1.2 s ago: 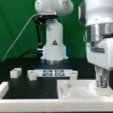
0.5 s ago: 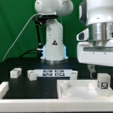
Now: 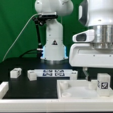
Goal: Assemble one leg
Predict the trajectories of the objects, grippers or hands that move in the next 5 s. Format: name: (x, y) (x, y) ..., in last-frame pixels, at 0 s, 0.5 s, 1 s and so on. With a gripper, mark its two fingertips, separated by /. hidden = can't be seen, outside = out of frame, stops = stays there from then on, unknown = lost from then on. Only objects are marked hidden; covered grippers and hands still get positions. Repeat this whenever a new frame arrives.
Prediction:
white table leg with markers: (104, 85) (102, 85) (101, 85) (100, 85) (101, 85) (103, 85) (104, 86) (104, 86) (104, 86) (103, 86) (103, 85)
gripper: (92, 81)/outside (91, 81)/(112, 82) (97, 82)/(106, 82) (94, 82)/(104, 83) (98, 82)/(104, 84) (100, 82)/(103, 84) (96, 80)/(109, 83) (94, 80)/outside (93, 81)/outside (98, 81)/(108, 81) (98, 81)/(108, 82)

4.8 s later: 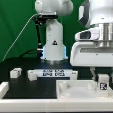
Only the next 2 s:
white table leg with markers: (103, 85) (102, 85) (102, 85) (101, 85) (100, 85)
gripper: (98, 81)/(108, 82) (98, 80)/(107, 82) (100, 80)/(104, 82) (101, 80)/(101, 82) (100, 79)/(102, 83)

